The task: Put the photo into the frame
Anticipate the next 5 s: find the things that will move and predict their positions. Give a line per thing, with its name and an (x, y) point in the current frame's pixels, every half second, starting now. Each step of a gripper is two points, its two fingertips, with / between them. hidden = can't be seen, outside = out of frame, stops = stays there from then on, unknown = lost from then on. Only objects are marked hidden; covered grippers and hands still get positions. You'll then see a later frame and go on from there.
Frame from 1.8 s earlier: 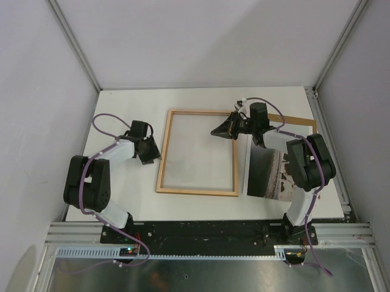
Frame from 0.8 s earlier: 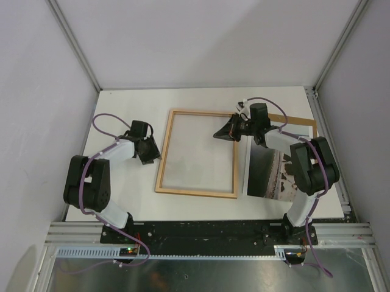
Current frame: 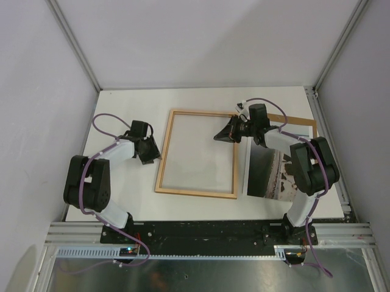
robot's right gripper: (214, 138)/(214, 138) (214, 139)/(214, 139) (215, 140)/(215, 140) (216, 140)/(216, 140) (217, 141)/(217, 142) (217, 141)/(219, 143) (221, 139)/(224, 142) (227, 140)/(231, 143) (233, 141)/(237, 144) (238, 143)/(243, 146) (235, 145)/(238, 146)

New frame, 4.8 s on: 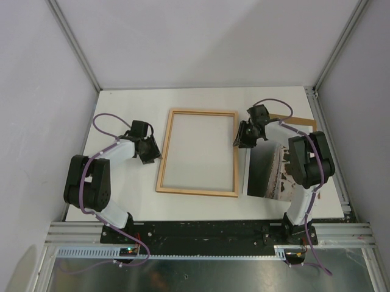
robot's left gripper: (154, 161)/(161, 158) (154, 161)/(161, 158) (154, 161)/(161, 158) (155, 161)/(162, 158) (156, 161)/(163, 158) (156, 161)/(163, 158) (156, 161)/(163, 158) (156, 161)/(163, 158) (156, 162)/(163, 159) (154, 162)/(162, 158) (153, 134)/(162, 130)
robot's right gripper: (234, 145)/(239, 146) (235, 144)/(237, 145) (233, 143)/(237, 144) (233, 139)/(238, 140) (235, 116)/(242, 118) (235, 113)/(241, 115) (233, 113)/(239, 115) (233, 113)/(239, 115) (230, 117)/(237, 118) (230, 124)/(237, 126) (228, 123)/(235, 126)

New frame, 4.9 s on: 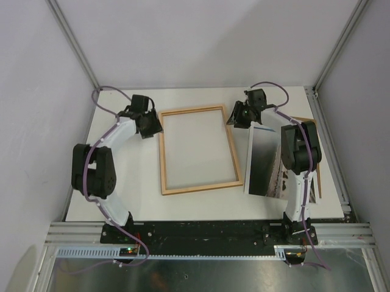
robot's left gripper: (153, 135)/(162, 132) (155, 134)/(162, 132) (157, 136)/(163, 135) (160, 134)/(161, 134) (160, 131)/(161, 131) (161, 132)/(162, 131) (160, 133)/(161, 133) (161, 132)/(162, 131) (160, 130)/(161, 130) (162, 131)/(163, 131) (162, 133)/(163, 133)
robot's right gripper: (228, 124)/(234, 126) (229, 122)/(236, 125) (229, 124)/(236, 126) (231, 121)/(238, 124) (225, 116)/(234, 120) (223, 112)/(231, 116) (223, 114)/(229, 119) (224, 116)/(230, 122) (221, 110)/(223, 116) (221, 108)/(220, 116) (219, 106)/(217, 115)

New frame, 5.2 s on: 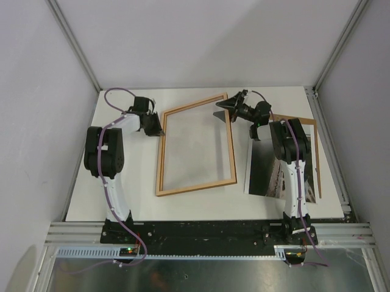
wooden picture frame: (196, 145) (196, 144) (196, 143) (197, 143) (197, 143) (198, 148) (198, 154) (200, 158) (203, 161) stops
clear glass pane: (196, 145) (196, 144) (196, 143) (197, 143) (197, 143) (198, 148) (198, 154) (200, 158) (203, 161) stops
robot's left gripper: (163, 134)/(164, 134) (163, 134)/(164, 134) (163, 134)/(164, 134) (164, 134)/(166, 133) (162, 134)/(165, 133) (158, 130)/(164, 128) (154, 139)/(163, 134) (154, 143)/(162, 139) (155, 145)/(163, 141) (157, 145)/(164, 141) (161, 144)/(168, 142)
robot's right gripper: (216, 104)/(214, 113) (215, 100)/(212, 109) (216, 98)/(213, 106) (217, 94)/(214, 103) (216, 99)/(215, 107) (217, 102)/(218, 110) (219, 117)/(224, 125) (228, 131)/(237, 139) (240, 130)/(251, 137) (237, 118)/(247, 125) (235, 121)/(245, 127)

